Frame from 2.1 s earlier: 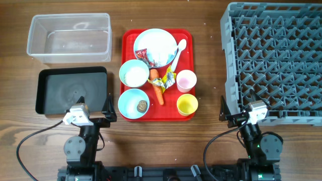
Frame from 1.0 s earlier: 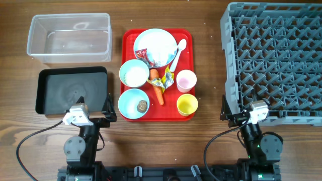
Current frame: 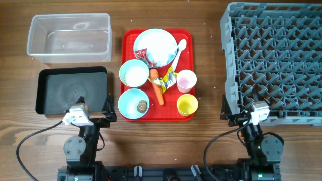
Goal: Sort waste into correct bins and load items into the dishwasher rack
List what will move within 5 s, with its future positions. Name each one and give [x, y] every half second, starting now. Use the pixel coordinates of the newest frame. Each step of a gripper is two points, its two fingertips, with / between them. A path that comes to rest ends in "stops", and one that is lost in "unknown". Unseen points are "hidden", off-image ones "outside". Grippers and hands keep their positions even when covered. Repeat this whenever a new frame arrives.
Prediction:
crumpled white napkin: [163, 54] [163, 54] [163, 54] [163, 54] [163, 54] [164, 53] [168, 44] [130, 18] [94, 31] [91, 43] [91, 41]
red wrapper: [144, 57] [144, 57] [144, 57] [144, 57] [144, 57] [144, 57] hidden [124, 67] [122, 78] [119, 84] [117, 86]
yellow foil wrapper: [165, 80] [164, 80] [163, 80] [163, 80] [163, 80] [164, 80] [164, 80] [163, 80] [163, 80] [160, 83] [156, 86]
robot's left gripper: [83, 97]/[107, 95] [69, 85]/[98, 83] [79, 74]/[105, 68] [82, 71]/[109, 64] [94, 54]/[120, 49] [151, 52]/[170, 55] [161, 59]/[162, 59] [136, 24]/[136, 24] [75, 40]/[98, 32] [104, 78]/[129, 75] [115, 85]/[124, 84]
robot's right gripper: [224, 94]/[252, 89] [237, 87]/[270, 78] [210, 38]/[232, 21] [213, 37]/[236, 30] [216, 38]/[239, 34] [217, 43]/[241, 40] [218, 43]/[242, 41] [218, 43]/[242, 41] [218, 44]/[242, 42] [218, 45]/[242, 43] [218, 48]/[241, 47]

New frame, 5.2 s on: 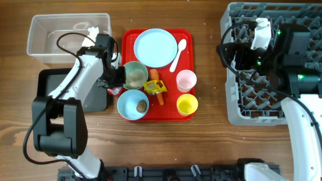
red wrapper: [116, 86] [115, 75] hidden hidden [79, 39] [79, 39] [79, 39] [79, 39] [79, 39] [79, 39] hidden
yellow foil wrapper: [155, 87] [155, 87] [155, 86] [155, 86] [155, 86] [156, 87] [160, 89] [152, 55] [106, 45] [73, 44] [72, 44]
robot's left gripper: [117, 85]/[122, 85] [118, 81]/[119, 81] [90, 11]/[90, 11] [75, 35]/[99, 28] [137, 69]/[162, 73] [142, 82]/[161, 81] [154, 84]/[158, 83] [154, 62]/[154, 62] [64, 25]/[67, 24] [66, 43]/[87, 30] [129, 66]/[149, 65]

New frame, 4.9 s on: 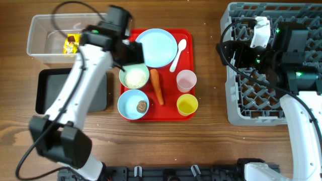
green bowl: [134, 75] [134, 75] [134, 77] [124, 68] [84, 80] [74, 79] [73, 74] [72, 68] hidden hidden hidden
white rice: [135, 78] [135, 78] [134, 80] [125, 72] [85, 82] [75, 88] [75, 91] [75, 94] stops
robot's left gripper: [121, 61]/[142, 59] [140, 78]/[150, 79] [146, 81]/[147, 82] [142, 66]/[142, 66] [93, 69]/[93, 69] [69, 74]/[69, 74] [68, 68]/[68, 68] [65, 63]/[65, 63] [64, 64]/[64, 64] [97, 47]/[97, 47] [147, 66]/[147, 66]
robot's right gripper: [217, 46]/[240, 45] [215, 49]/[237, 50] [214, 50]/[237, 50] [214, 49]/[237, 50] [214, 49]/[237, 50] [215, 49]/[237, 50] [214, 49]/[237, 51] [214, 51]/[236, 53] stops

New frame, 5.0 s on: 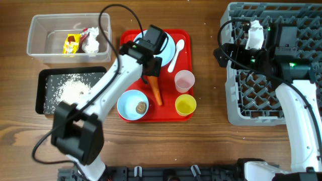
blue bowl: [133, 105] [133, 105] [133, 105] [133, 104] [128, 94] [118, 84] [106, 75] [95, 66] [122, 87] [134, 100] [138, 105]
brown food scrap: [141, 108] [141, 108] [141, 108] [140, 107] hidden hidden hidden [64, 101] stops
robot's left gripper: [147, 66]/[147, 66] [136, 74]/[149, 77] [141, 93]/[154, 93] [147, 101]/[149, 101] [148, 91]/[148, 91] [72, 75]/[72, 75] [61, 66]/[61, 66] [68, 59]/[68, 59] [135, 90]/[135, 90] [141, 99]/[151, 100] [156, 64]/[176, 67]

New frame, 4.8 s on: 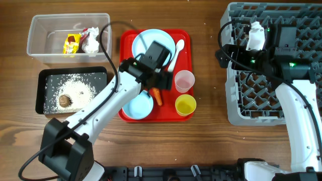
pink cup: [185, 81] [184, 81] [183, 81] [177, 70] [163, 44] [163, 38] [165, 40] [164, 42] [165, 41] [165, 41] [170, 39]
robot's left gripper: [146, 78]/[168, 82] [162, 69]/[177, 72] [171, 75]/[175, 76] [176, 76]/[178, 77] [157, 42]/[157, 42] [159, 41]/[159, 41] stops
robot's right gripper: [216, 53]/[239, 56] [217, 53]/[240, 56] [218, 53]/[241, 56] [218, 53]/[241, 56] [215, 49]/[237, 51] [180, 40]/[184, 30] [165, 51]/[166, 42] [165, 46]/[166, 39] [165, 47]/[166, 39] [163, 47]/[164, 40] [166, 46]/[167, 39]

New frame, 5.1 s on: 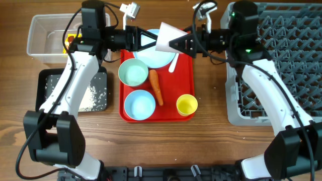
pink cup: [172, 38] [197, 46] [228, 56] [272, 77] [270, 100] [265, 101] [265, 103] [267, 108] stops
yellow cup: [187, 105] [187, 105] [187, 105] [187, 105] [187, 105] [187, 105] [187, 105] [186, 104] [184, 93] [181, 67] [177, 41]
robot's left gripper: [160, 41]/[161, 40] [159, 40]/[160, 39] [137, 57]/[146, 53] [127, 62]/[145, 57] [125, 63]/[145, 57] [124, 63]/[144, 57] [124, 63]/[144, 57] [158, 73]/[180, 79] [172, 96]/[175, 97] [168, 40]/[168, 40] [169, 39]/[169, 39]
robot's right gripper: [171, 44]/[172, 38] [194, 43]/[201, 43] [221, 49]/[237, 52] [276, 71]/[294, 82] [263, 94]/[280, 104] [259, 94]/[275, 104] [266, 91]/[281, 100] [263, 64]/[282, 74] [263, 64]/[283, 73] [210, 47]/[218, 39] [177, 46]/[177, 35]

